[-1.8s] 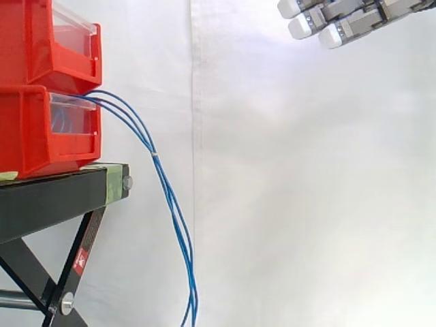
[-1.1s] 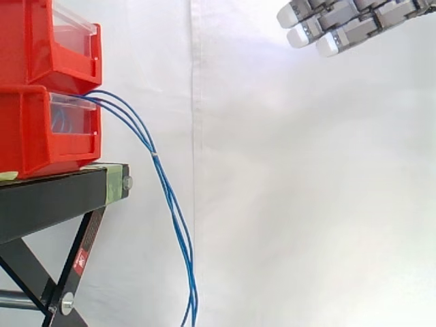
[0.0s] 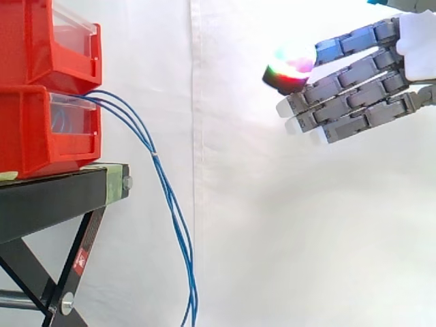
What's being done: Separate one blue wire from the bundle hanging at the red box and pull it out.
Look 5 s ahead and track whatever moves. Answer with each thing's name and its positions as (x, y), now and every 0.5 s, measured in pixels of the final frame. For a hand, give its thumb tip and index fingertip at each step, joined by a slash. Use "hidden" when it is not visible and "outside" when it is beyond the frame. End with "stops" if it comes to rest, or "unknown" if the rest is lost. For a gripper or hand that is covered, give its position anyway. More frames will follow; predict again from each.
five-fingered robot hand: (337, 0)/(283, 67) (318, 0)/(259, 87) (289, 41)/(245, 116) (259, 82)/(232, 144) (238, 123)/(223, 166) (199, 142)/(177, 176) (180, 139)/(157, 170) (177, 136)/(153, 167) (182, 134)/(161, 168) (182, 143)/(162, 182) (175, 147)/(158, 183)

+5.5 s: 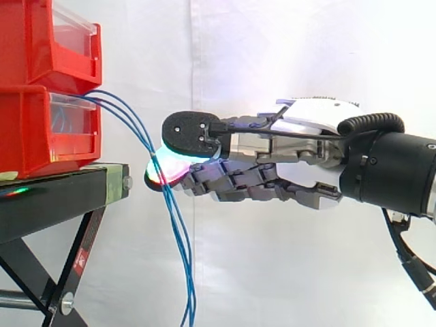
five-fingered robot hand: (167, 141)/(157, 171) (149, 157)/(139, 189) (138, 166)/(128, 200) (139, 151)/(125, 190) (143, 142)/(127, 183) (151, 141)/(134, 179) (163, 134)/(145, 173) (164, 133)/(150, 171) (155, 129)/(146, 164) (150, 145)/(143, 176) (148, 153)/(140, 183)

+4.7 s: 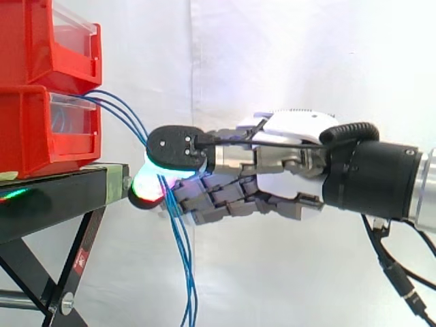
blue wire: (169, 198) (169, 198) (169, 198) (168, 197) (168, 194) (170, 189) (170, 190) (165, 201) (176, 196) (180, 194) (182, 192)
blue wire bundle: (170, 199) (170, 199) (170, 199) (169, 198) (170, 196) (175, 192) (174, 193) (166, 202) (178, 198) (181, 196) (184, 195)
five-fingered robot hand: (151, 158)/(143, 187) (147, 149)/(139, 180) (143, 146)/(137, 175) (139, 143)/(134, 171) (135, 137)/(129, 163) (132, 128)/(126, 153) (133, 130)/(126, 156) (134, 144)/(127, 172) (138, 136)/(134, 163) (142, 134)/(134, 164) (146, 131)/(135, 161)

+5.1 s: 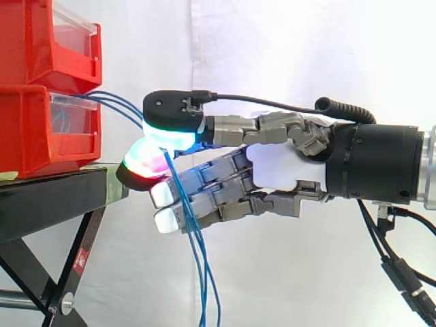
blue wire: (183, 192) (213, 181) (216, 184) (234, 170) (257, 152) (267, 145) stops
blue wire bundle: (185, 195) (219, 185) (222, 189) (240, 176) (263, 158) (274, 151) stops
five-fingered robot hand: (147, 131)/(135, 161) (149, 119)/(133, 152) (151, 124)/(136, 158) (163, 109)/(150, 144) (177, 90)/(165, 124) (184, 85)/(172, 117) (185, 90)/(174, 119) (187, 94)/(175, 121) (188, 99)/(175, 121) (189, 98)/(175, 120) (187, 85)/(175, 120)

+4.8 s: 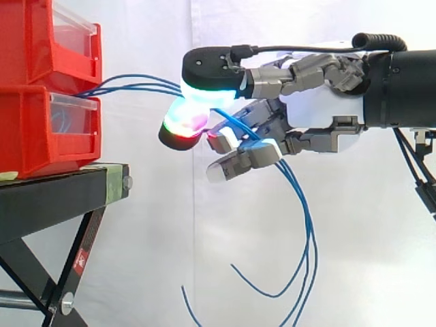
blue wire: (268, 147) (268, 148) (266, 149) (263, 152) (263, 149) (264, 142) (264, 135) stops
blue wire bundle: (275, 153) (275, 154) (275, 154) (277, 153) (277, 149) (277, 142) (280, 135) (283, 132) stops
five-fingered robot hand: (187, 91)/(175, 120) (186, 77)/(175, 121) (185, 87)/(175, 120) (187, 99)/(176, 122) (187, 86)/(177, 117) (185, 74)/(177, 109) (184, 74)/(176, 103) (187, 87)/(175, 100) (183, 57)/(176, 100) stops

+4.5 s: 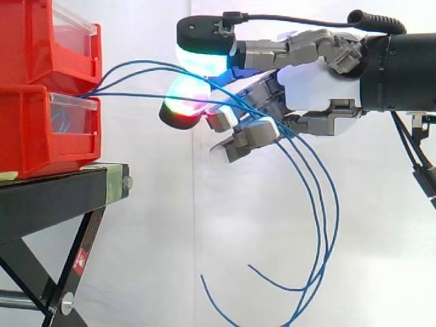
five-fingered robot hand: (182, 57)/(176, 99) (182, 59)/(176, 99) (181, 62)/(176, 99) (181, 65)/(176, 99) (185, 74)/(176, 99) (183, 62)/(176, 99) (183, 67)/(176, 99) (184, 73)/(176, 98) (184, 74)/(176, 97) (183, 60)/(176, 97) (181, 51)/(176, 96)

